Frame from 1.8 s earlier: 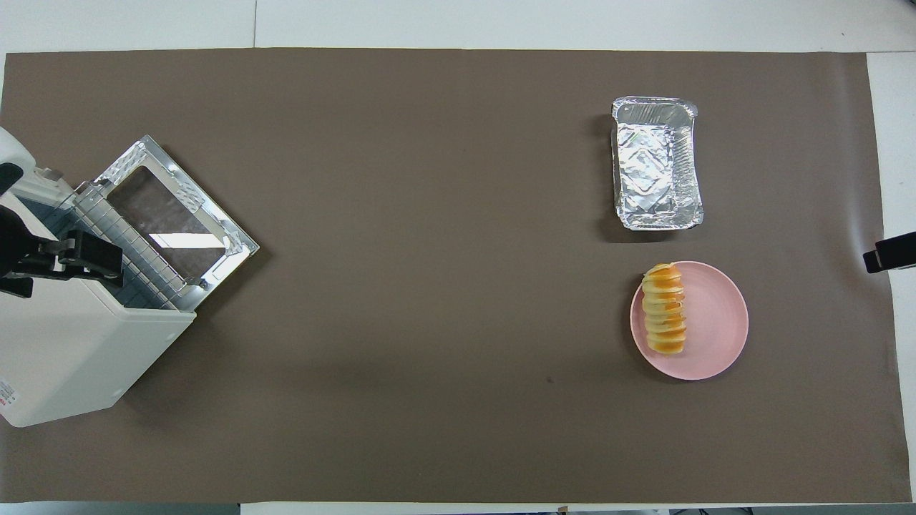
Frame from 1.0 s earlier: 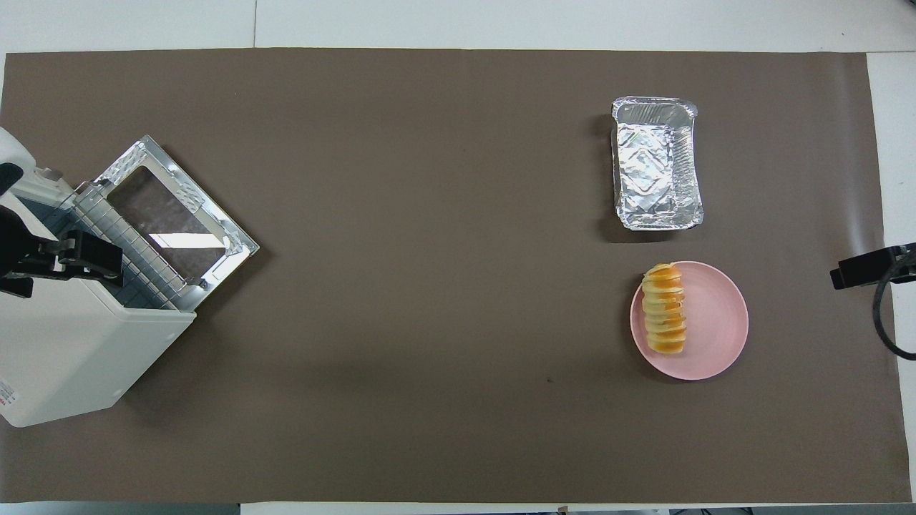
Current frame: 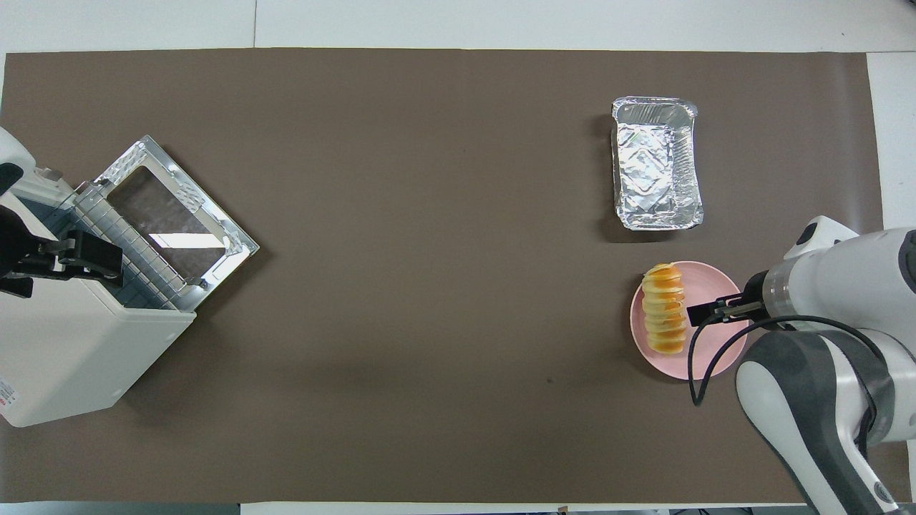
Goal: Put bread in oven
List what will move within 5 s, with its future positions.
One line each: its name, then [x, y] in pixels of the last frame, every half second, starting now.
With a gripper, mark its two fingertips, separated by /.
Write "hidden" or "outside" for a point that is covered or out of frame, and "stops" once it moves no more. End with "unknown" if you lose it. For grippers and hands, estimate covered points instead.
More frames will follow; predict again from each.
ridged golden bread roll: [664, 308] [664, 308] [664, 308] [664, 308] [664, 308] [674, 293] [689, 258] [691, 206] [672, 169] [653, 166] [643, 170]
robot's right gripper: [754, 301]/[696, 314] [718, 297]/[666, 309] [698, 291]/[647, 303] [687, 298]/[643, 308] [668, 302]/[657, 304] [674, 291]/[668, 292] [697, 231]/[690, 233] [688, 171]/[681, 173] [663, 156]/[657, 157] [650, 166]/[644, 167] [680, 156]/[636, 165]

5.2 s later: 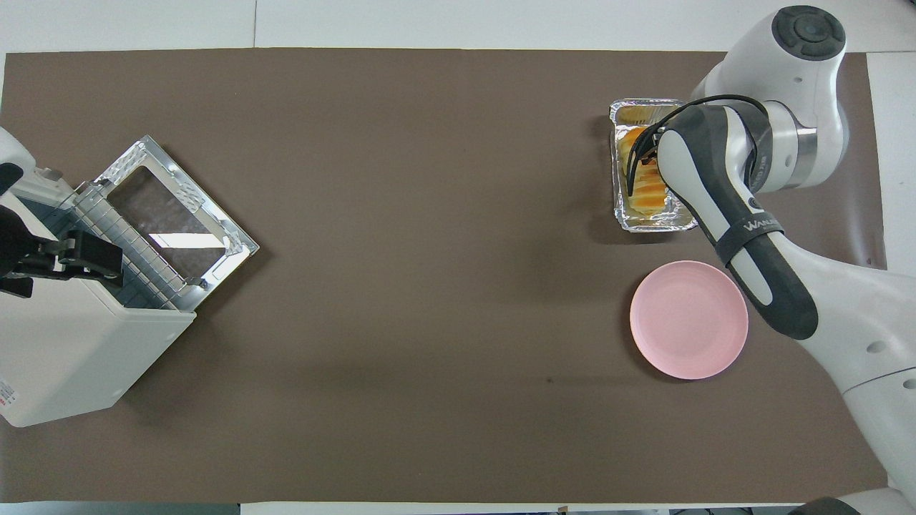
ridged golden bread roll: [643, 170] [643, 170] [643, 170] [648, 170] [646, 170] [577, 165] [462, 190] [420, 207] [413, 229] stops
aluminium foil tray: [655, 164] [655, 164] [656, 165] [658, 166] [654, 165] [582, 159] [463, 184] [420, 203] [414, 226] stops
robot's right gripper: [696, 149]/[644, 159] [746, 137]/[695, 148] [722, 152]/[678, 162] [689, 159]/[684, 159] [694, 155]/[693, 155] [618, 149]/[618, 149] [509, 180]/[508, 180] [464, 198]/[463, 198] [453, 219]/[452, 219] [479, 222]/[453, 218] [587, 172]/[534, 155]

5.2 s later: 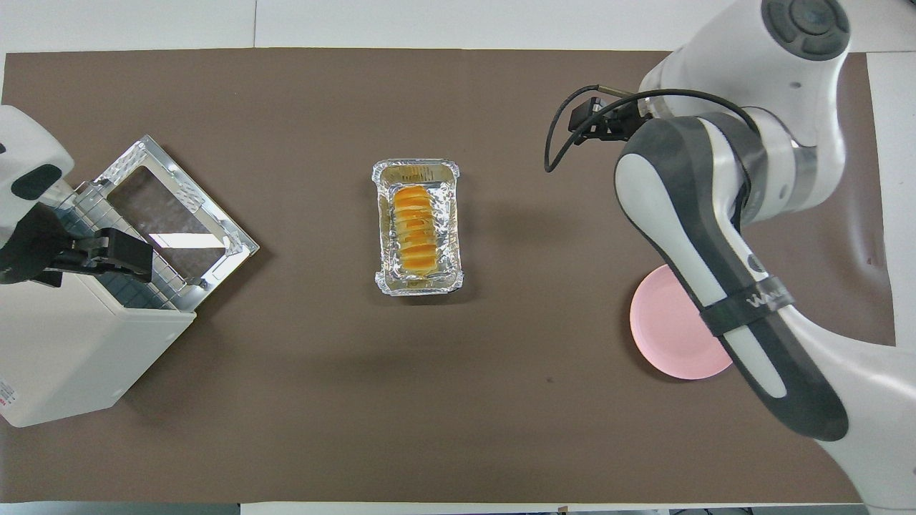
ridged golden bread roll: [415, 229] [415, 229] hidden hidden [415, 229] [417, 229] [419, 230] [372, 212] [248, 183] [165, 189] [129, 230]
aluminium foil tray: [418, 227] [418, 227] [418, 227] [418, 227] [418, 227] [419, 227] [422, 226] [373, 209] [246, 182] [162, 190] [126, 224]
robot's left gripper: [138, 273]/[52, 280] [327, 227]/[251, 236] [462, 207]/[401, 215] [479, 241]/[432, 246] [475, 236]/[442, 242] [471, 243]/[443, 248] [460, 250]/[459, 250] [427, 220]/[426, 220] [278, 163]/[276, 163] [184, 177]/[183, 178] [158, 224]/[157, 224]
robot's right gripper: [633, 157]/[577, 139] [800, 155]/[739, 148] [897, 176]/[827, 181] outside/[842, 246] [907, 243]/[832, 252] outside/[850, 261] stops

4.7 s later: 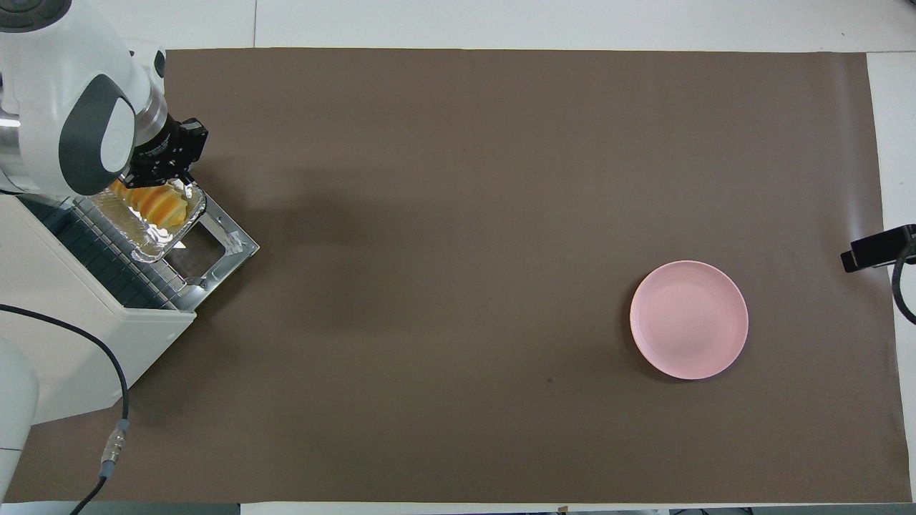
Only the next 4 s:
ridged golden bread roll: [147, 196] [116, 253] [107, 258] stops
aluminium foil tray: [145, 197] [113, 242] [105, 245] stops
robot's left gripper: [166, 194]/[165, 195] [155, 237]/[154, 238] [147, 242]/[146, 243] [143, 251]/[142, 252] [154, 237]/[128, 252] [168, 201]/[111, 229] [148, 179]/[79, 197] [158, 217]/[80, 227] [130, 247]/[49, 246]

